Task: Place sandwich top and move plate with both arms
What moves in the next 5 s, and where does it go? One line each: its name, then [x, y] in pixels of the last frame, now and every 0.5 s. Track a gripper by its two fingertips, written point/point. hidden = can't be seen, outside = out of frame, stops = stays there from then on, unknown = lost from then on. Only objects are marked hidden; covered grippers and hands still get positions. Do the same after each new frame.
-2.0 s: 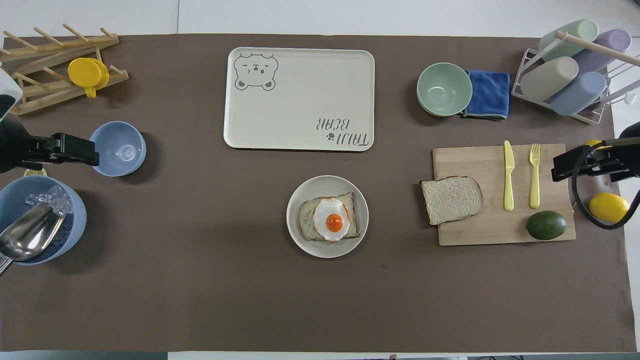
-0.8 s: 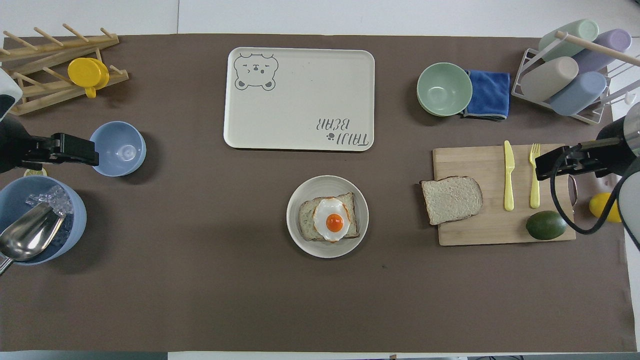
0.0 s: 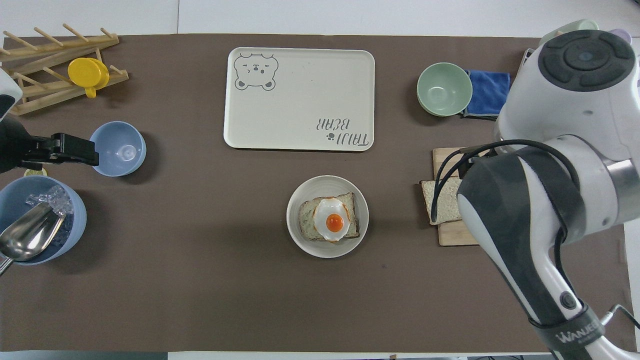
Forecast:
plain bread slice: [452, 200] hidden [452, 200] [452, 200] [452, 200] [455, 199] [449, 198] [425, 203] [379, 205] [348, 204] [331, 211]
robot's right gripper: [515, 172]/[463, 177] [462, 187]/[418, 187] [449, 202]/[410, 202] [450, 207]/[414, 209] [450, 208]/[423, 211] [445, 208]/[433, 210] [444, 205]/[439, 206] [424, 215]/[420, 215] [371, 211]/[366, 211] [340, 210]/[336, 210] [328, 218]/[324, 218]

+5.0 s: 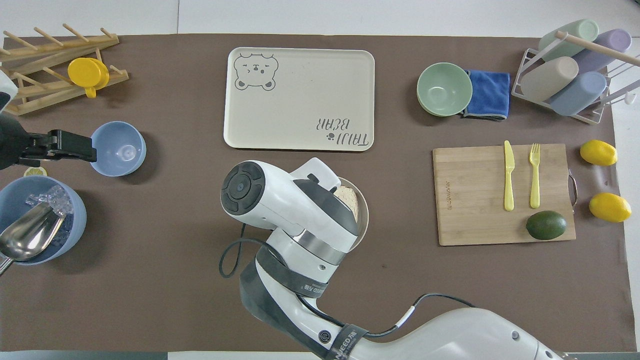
robot's left gripper: [89, 153]/[35, 159] [85, 149]/[31, 155] [85, 149]/[32, 155] [84, 149]/[31, 156] [129, 150]/[83, 157] [225, 160]/[186, 166] [262, 188]/[226, 193] [280, 207]/[246, 211] [288, 210]/[255, 215] [291, 212]/[261, 218] [295, 220]/[271, 225]
robot's right gripper: [328, 218]/[324, 218] [321, 222]/[317, 222] [320, 225]/[292, 225] [348, 196]/[308, 192] [487, 161]/[433, 157] [602, 163]/[542, 162] [598, 157]/[542, 159] [592, 171]/[539, 172] [589, 174]/[536, 176] [587, 172]/[535, 172] [595, 165]/[543, 166]

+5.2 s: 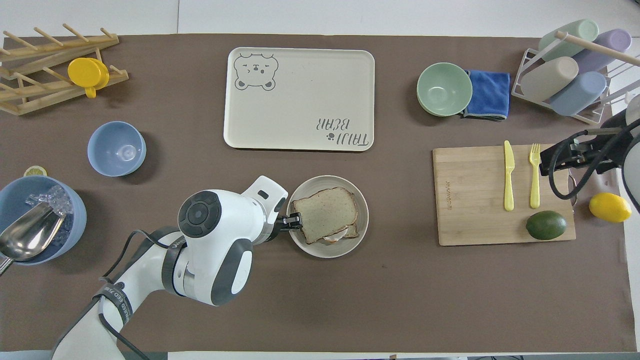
plain bread slice: [325, 214] [325, 214] [325, 214] [327, 212] [307, 167] [296, 127] [290, 97] [288, 95] stops
round white plate: [327, 216] [327, 216] [327, 216] [329, 216] [312, 174] [301, 134] [295, 104] stops
bread slice with fried egg: [329, 218] [329, 218] [329, 218] [330, 218] [313, 176] [302, 136] [296, 105] stops
robot's left gripper: [296, 222]/[276, 226] [295, 225]/[284, 227] [295, 225]/[289, 227] [293, 224]/[291, 224] [273, 190]/[272, 191] [257, 139]/[255, 139] [259, 119]/[258, 120] [258, 118]/[257, 119] [258, 120]/[257, 121] [261, 113]/[243, 125] [223, 88]/[194, 110]

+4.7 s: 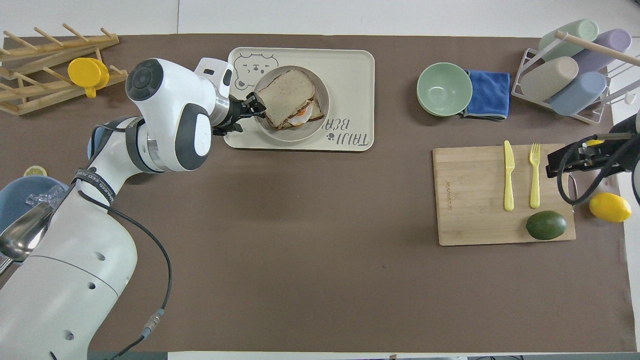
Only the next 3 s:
robot's left gripper: [250, 102]/[223, 121] [192, 89]/[158, 110] [148, 110]/[102, 125] [98, 165]/[43, 173] [114, 172]/[60, 175] [111, 162]/[56, 163] [106, 162]/[52, 165]

